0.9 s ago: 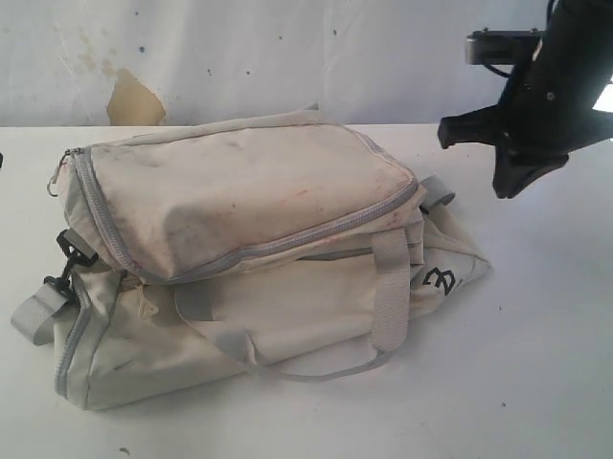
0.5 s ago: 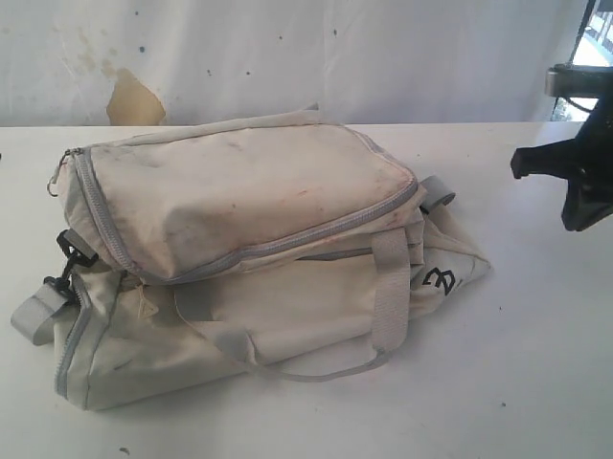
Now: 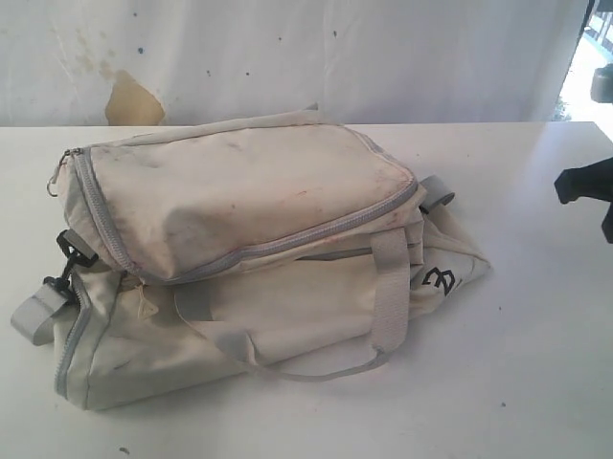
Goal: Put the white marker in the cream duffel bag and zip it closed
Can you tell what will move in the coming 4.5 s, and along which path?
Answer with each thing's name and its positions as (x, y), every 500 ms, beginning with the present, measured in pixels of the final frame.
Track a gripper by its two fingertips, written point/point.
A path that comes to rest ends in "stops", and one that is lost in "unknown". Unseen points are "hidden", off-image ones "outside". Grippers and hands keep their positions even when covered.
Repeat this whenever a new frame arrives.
robot's right gripper: (611, 232)/(611, 232) outside outside outside outside outside outside outside stops

